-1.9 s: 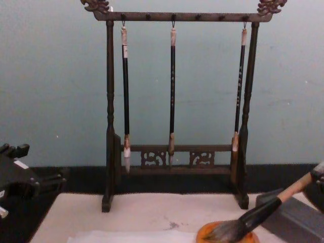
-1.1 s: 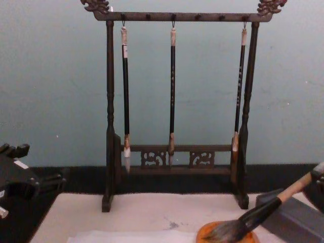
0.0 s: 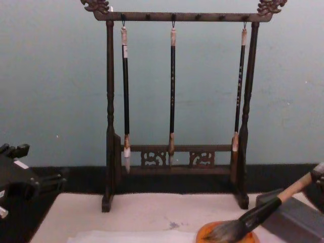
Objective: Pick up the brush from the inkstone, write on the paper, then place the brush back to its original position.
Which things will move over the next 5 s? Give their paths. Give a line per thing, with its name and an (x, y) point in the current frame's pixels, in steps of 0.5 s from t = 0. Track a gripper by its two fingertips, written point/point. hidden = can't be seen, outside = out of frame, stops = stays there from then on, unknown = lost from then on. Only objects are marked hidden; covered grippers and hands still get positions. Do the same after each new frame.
large calligraphy brush with wooden handle: (265, 209) (265, 209) (265, 209) (265, 209) (265, 209) (265, 209) (265, 209) (265, 209) (265, 209) (266, 206) (263, 183)
robot's right gripper: (314, 172)/outside outside outside outside (311, 152)/outside (306, 149)/(322, 181) (308, 154)/(320, 176) (314, 162)/(318, 170) (314, 163)/(318, 169) (314, 162)/(317, 168) (315, 130)/(318, 136)

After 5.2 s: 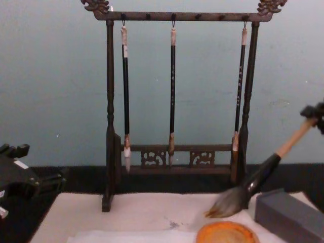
large calligraphy brush with wooden handle: (262, 172) (250, 143) (232, 146) (203, 167) (181, 189) (183, 196) (194, 190) (185, 192) (171, 196) (168, 200) (181, 199)
robot's right gripper: (309, 113)/(312, 119) (278, 55)/(283, 58) (245, 59)/(251, 59) (206, 76)/(212, 75) (173, 97)/(180, 95) (178, 119)/(184, 116) (192, 109)/(198, 107) (188, 98)/(195, 96) (166, 100)/(172, 98) (162, 114)/(169, 112) (177, 114)/(183, 113)

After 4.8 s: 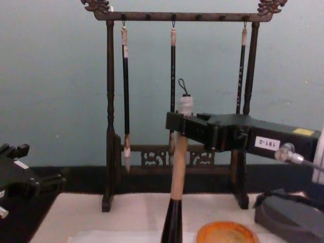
large calligraphy brush with wooden handle: (175, 201) (190, 196) (195, 191) (190, 183) (193, 178) (202, 173) (233, 168) (256, 172) (270, 189) (272, 199) (266, 204)
robot's right gripper: (171, 115)/(178, 114) (186, 114)/(192, 112) (192, 110)/(199, 108) (189, 96)/(196, 95) (189, 94)/(196, 92) (218, 83)/(224, 84) (264, 85)/(268, 90) (309, 107)/(312, 113) (323, 135)/outside (318, 148)/(321, 154) (313, 156)/(316, 162)

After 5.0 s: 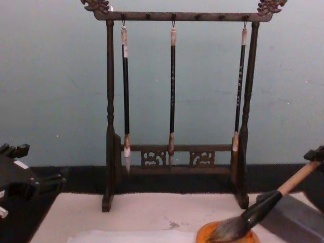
robot's right gripper: (313, 156)/(316, 162) (308, 159)/(312, 165) (309, 163)/(312, 169) (309, 162)/(312, 168) (308, 161)/(313, 169) (303, 153)/(316, 177) (302, 148)/(319, 182) (319, 145)/outside (322, 119)/outside (292, 93)/outside (277, 119)/(315, 111)

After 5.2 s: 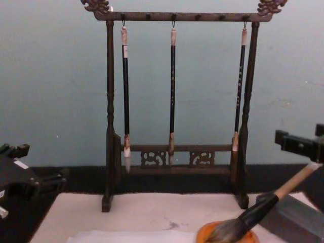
robot's right gripper: (279, 132)/(318, 124) (297, 154)/outside (301, 159)/outside stops

